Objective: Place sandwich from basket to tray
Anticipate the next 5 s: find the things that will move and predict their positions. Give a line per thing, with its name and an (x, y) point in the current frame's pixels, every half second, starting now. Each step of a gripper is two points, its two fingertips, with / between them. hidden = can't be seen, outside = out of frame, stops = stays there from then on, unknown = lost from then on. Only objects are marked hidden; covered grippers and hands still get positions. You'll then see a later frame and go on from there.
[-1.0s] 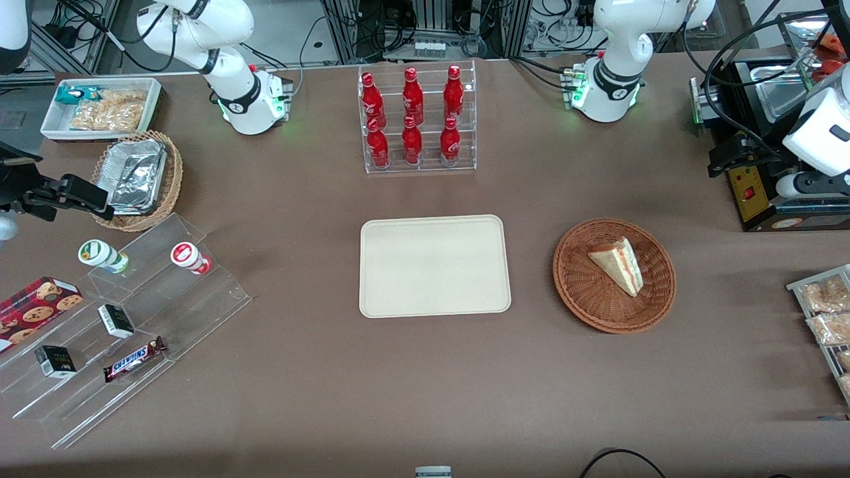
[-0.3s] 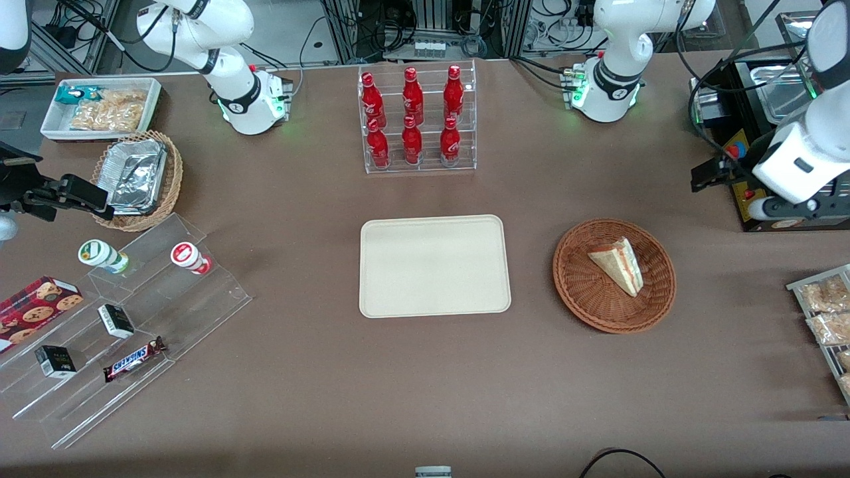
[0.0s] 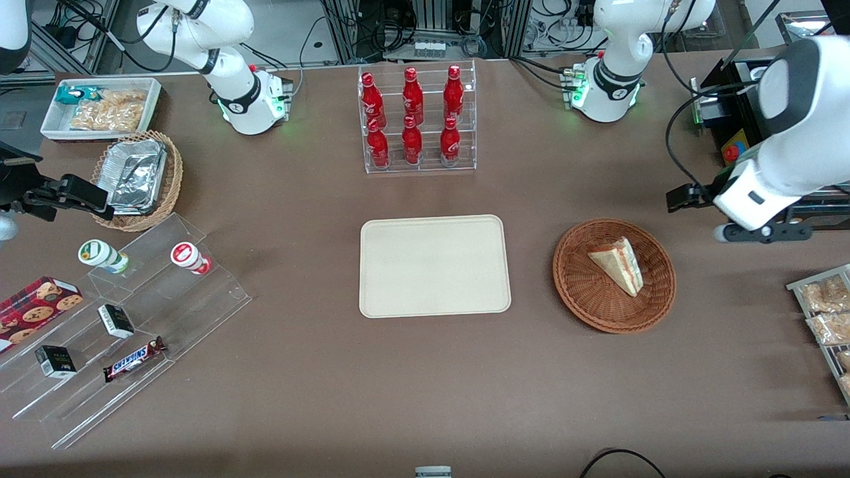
triangular sandwich: (618, 264) (618, 264) (618, 264) (618, 264) (618, 264) (615, 264) (603, 262) (592, 259) (535, 258) (470, 257) (440, 255)
gripper: (672, 207)/(719, 206) (632, 229)/(673, 229) (625, 235)/(662, 229) (616, 255)/(643, 233) (613, 267)/(636, 243) (609, 267)/(627, 244) (619, 256)/(624, 250) (603, 247)/(608, 243) (530, 250)/(536, 249) (456, 243)/(461, 242) (434, 234)/(439, 233)

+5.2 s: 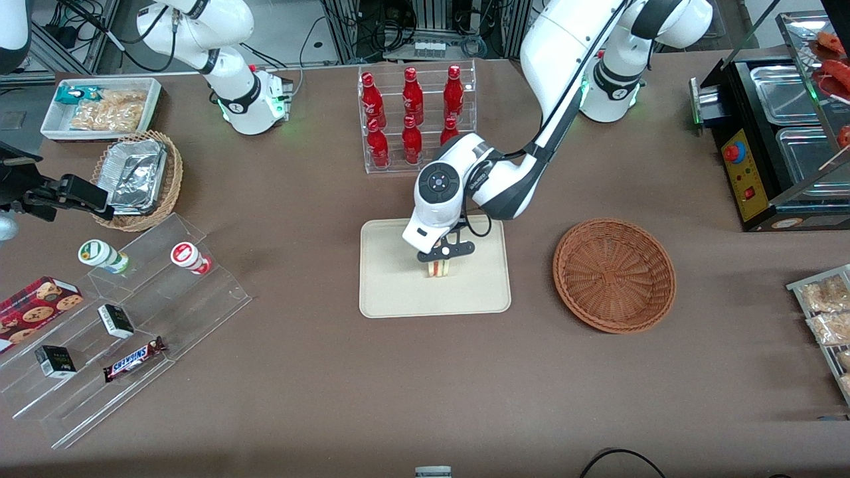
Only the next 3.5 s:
gripper: (436, 236)/(441, 235) (440, 247)/(445, 246) (434, 254)/(452, 250) (432, 248)/(469, 239) (499, 234)/(539, 219) (576, 237)/(619, 222) (634, 210)/(680, 200) (673, 173)/(724, 174)

